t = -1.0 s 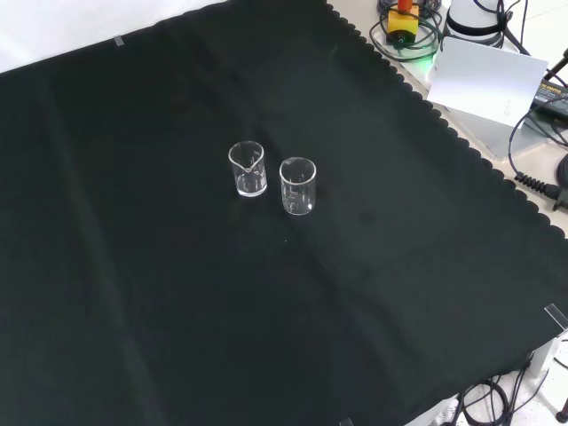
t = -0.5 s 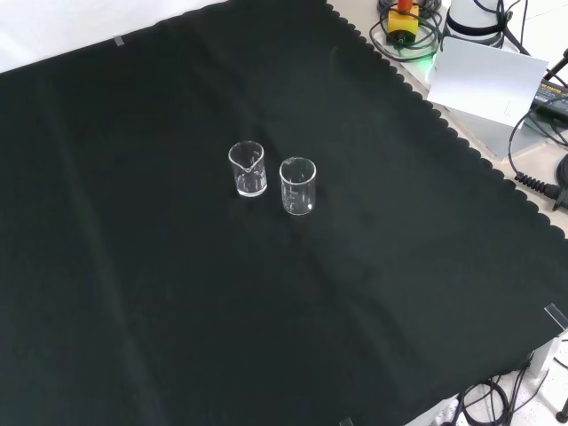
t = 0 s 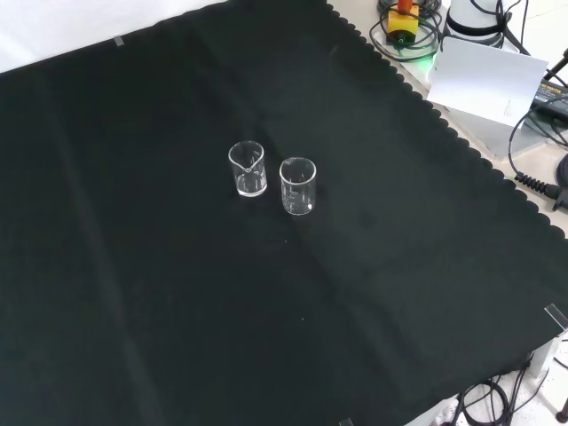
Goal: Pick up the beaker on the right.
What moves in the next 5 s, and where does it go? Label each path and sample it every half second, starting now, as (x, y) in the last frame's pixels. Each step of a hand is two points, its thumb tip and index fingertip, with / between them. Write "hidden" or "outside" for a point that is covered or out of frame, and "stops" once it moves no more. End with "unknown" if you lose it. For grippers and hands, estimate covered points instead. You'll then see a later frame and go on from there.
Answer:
black and white robot hand: outside outside outside (232, 42)/(182, 37) (227, 53)/(173, 45) (237, 91)/(178, 85) (253, 115)/(194, 117) (262, 131)/(206, 135) (264, 143)/(209, 147) (268, 150)/(211, 154) (270, 155)/(211, 157)

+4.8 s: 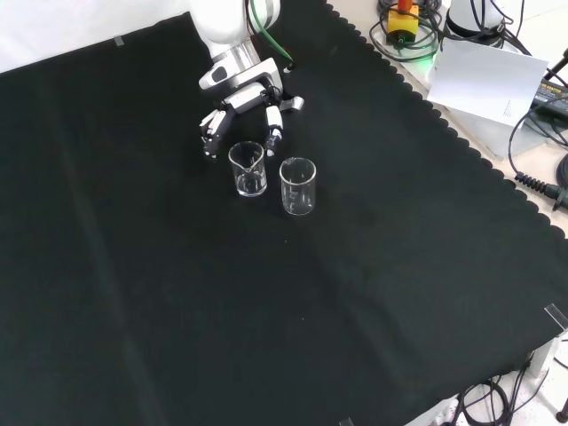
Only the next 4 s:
black and white robot hand: (270, 154)/(211, 156) (271, 157)/(210, 159) (271, 163)/(211, 165) (273, 165)/(213, 169) (272, 167)/(215, 172) (271, 170)/(217, 175) (270, 173)/(218, 178) (269, 172)/(225, 175) (268, 170)/(230, 172)

